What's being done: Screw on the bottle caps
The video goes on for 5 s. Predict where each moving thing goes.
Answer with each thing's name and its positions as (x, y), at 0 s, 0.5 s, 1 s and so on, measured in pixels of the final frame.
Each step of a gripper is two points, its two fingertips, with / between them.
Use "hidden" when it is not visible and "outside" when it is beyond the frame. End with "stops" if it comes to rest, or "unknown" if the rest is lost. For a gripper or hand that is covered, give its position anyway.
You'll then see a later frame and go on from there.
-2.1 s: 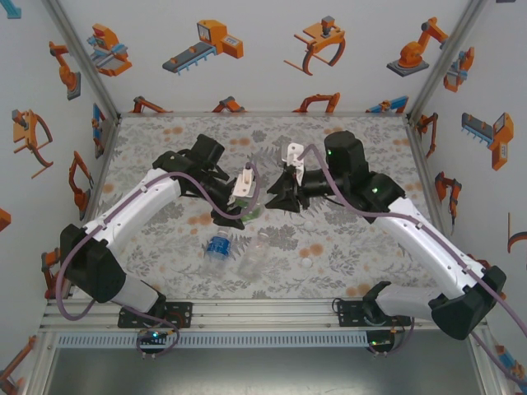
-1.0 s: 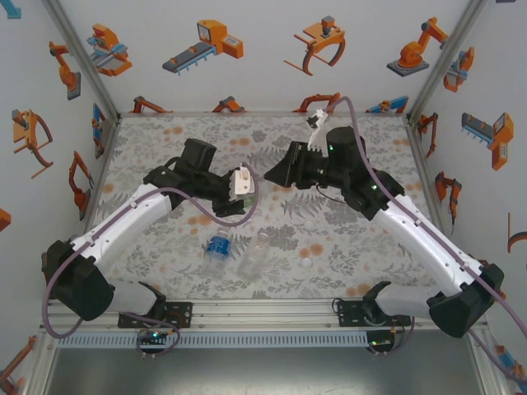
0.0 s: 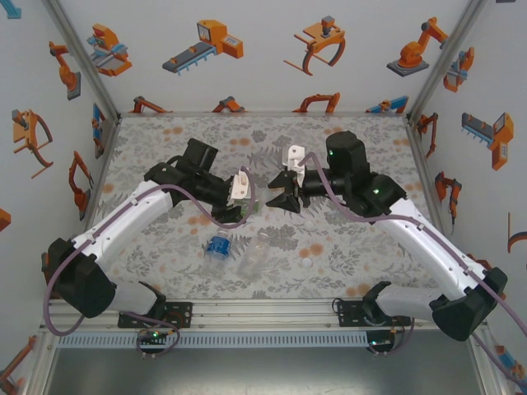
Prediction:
green bottle: (248, 206) (248, 206) (246, 195) (247, 196) (255, 179) (259, 167) (260, 165) (272, 163) (290, 161) (309, 158) (314, 158)
robot's left gripper: (256, 201)/(253, 218) (255, 201)/(252, 218) (254, 189)/(254, 205) (255, 191)/(255, 207) (264, 176)/(265, 192) (263, 163)/(269, 176) (264, 161)/(271, 173) (257, 154)/(271, 178) (209, 133)/(231, 153) (187, 142)/(210, 146) (180, 136)/(202, 137)
robot's right gripper: (263, 196)/(264, 180) (261, 190)/(263, 182) (272, 170)/(277, 172) (273, 160)/(284, 161) (277, 141)/(288, 142) (269, 133)/(279, 135) (265, 130)/(274, 131) (267, 131)/(276, 131) (294, 130)/(305, 129) (314, 127)/(324, 126) (315, 127)/(325, 125)

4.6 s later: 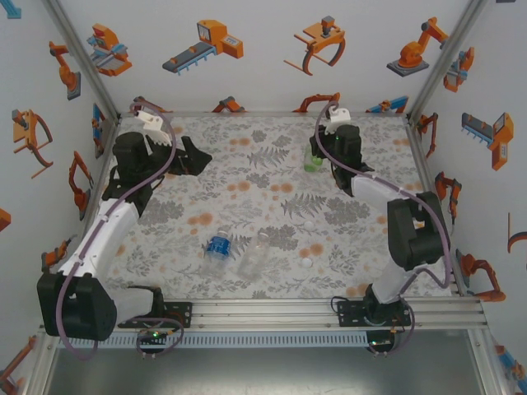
clear unlabelled bottle: (254, 256) (254, 256) (254, 256) (254, 256) (254, 256) (254, 256) (254, 256) (255, 256) (258, 252) (268, 222) (276, 198)
robot's left gripper: (183, 140)/(206, 143) (181, 136)/(202, 138) (186, 141)/(206, 143) (185, 141)/(206, 143) (183, 139)/(205, 141) (182, 138)/(204, 141) (181, 137)/(203, 140) (181, 137)/(203, 140) (181, 138)/(203, 140) (195, 139)/(214, 145) (234, 148)/(244, 165)
robot's right gripper: (315, 128)/(325, 127) (314, 129)/(326, 127) (314, 131)/(330, 128) (309, 134)/(323, 133) (278, 189)/(293, 194) (262, 213)/(285, 222) (254, 226)/(276, 233) (257, 233)/(274, 239) (260, 226)/(276, 231) (268, 190)/(284, 195) (278, 160)/(292, 164)

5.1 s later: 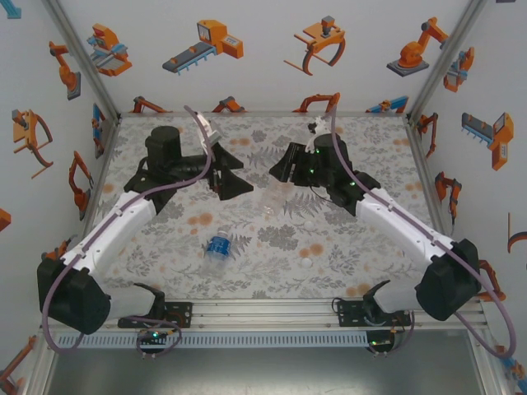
clear unlabelled bottle: (277, 193) (270, 175) (270, 171) (270, 170) (269, 166) (269, 161) (268, 160) (269, 160) (276, 168) (277, 164) (279, 162)
robot's left gripper: (243, 154)/(252, 173) (267, 168)/(273, 185) (280, 171)/(284, 182) (282, 171)/(285, 181) (276, 171)/(280, 181) (276, 164)/(277, 177) (275, 164)/(275, 177) (277, 167)/(277, 180) (277, 165)/(278, 183) (280, 166)/(283, 183) (284, 166)/(287, 181)
robot's right gripper: (278, 157)/(291, 160) (276, 142)/(288, 143) (278, 141)/(290, 141) (279, 139)/(291, 139) (285, 142)/(301, 143) (291, 131)/(299, 131) (288, 124)/(293, 124) (286, 123)/(291, 123) (284, 133)/(289, 133) (287, 131)/(293, 132) (287, 130)/(293, 131)

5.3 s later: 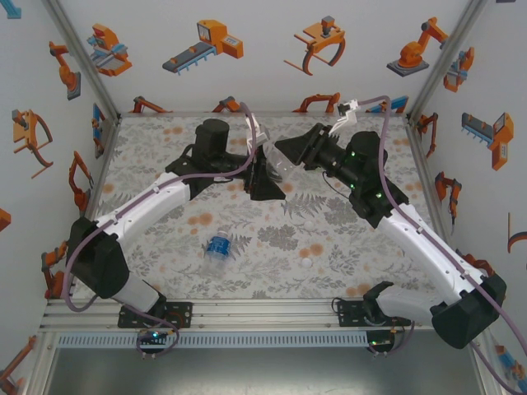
clear unlabelled bottle: (280, 162) (271, 155) (248, 143) (236, 145) (238, 151) (238, 155) stops
blue and white bottle cap: (309, 225) (309, 225) (309, 225) (309, 225) (309, 225) (305, 223) (297, 218) (288, 216) (278, 216) stops
robot's left gripper: (285, 169)/(288, 182) (280, 167)/(284, 177) (248, 146)/(252, 156) (237, 149)/(244, 161) (236, 151)/(244, 164) (240, 157)/(247, 170) (237, 160)/(245, 174) (233, 162)/(242, 176) stops
robot's right gripper: (288, 129)/(294, 130) (288, 129)/(301, 130) (296, 136)/(308, 138) (294, 189)/(305, 190) (305, 207)/(316, 207) (304, 212)/(315, 213) (302, 208)/(311, 209) (273, 203)/(281, 202) stops

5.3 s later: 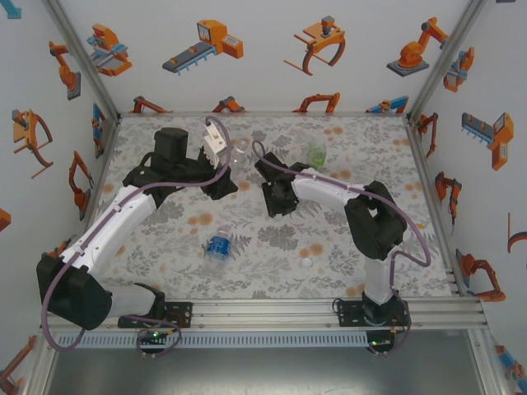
clear unlabelled bottle: (237, 158) (237, 158) (237, 158) (237, 158) (237, 158) (237, 158) (238, 159) (238, 160) (240, 165) stops
robot's right gripper: (270, 204)/(280, 202) (270, 204)/(280, 202) (270, 203)/(279, 202) (270, 205)/(279, 203) (271, 208)/(281, 206) (264, 209)/(269, 209) (281, 208)/(290, 211) (278, 197)/(290, 198) (271, 203)/(283, 202) stops

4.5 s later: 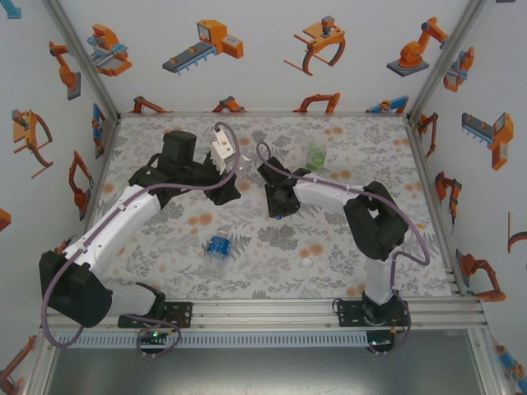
clear unlabelled bottle: (240, 169) (240, 169) (240, 169) (241, 174) (243, 194) (242, 207) (243, 211) stops
blue and white bottle cap: (278, 216) (278, 216) (278, 216) (284, 202) (287, 188) (278, 201) (273, 206) (270, 209) stops
robot's left gripper: (237, 170)/(246, 183) (238, 170)/(246, 184) (238, 170)/(246, 184) (243, 173)/(249, 188) (250, 191)/(252, 209) (252, 199)/(251, 219) (253, 205)/(250, 224) stops
robot's right gripper: (272, 204)/(282, 203) (273, 205)/(282, 204) (273, 205)/(282, 204) (279, 183)/(288, 182) (283, 180)/(290, 173) (274, 200)/(276, 188) (269, 204)/(270, 193) (266, 207)/(266, 196) (265, 209)/(266, 197) (263, 211)/(263, 199) (261, 199)/(266, 192)

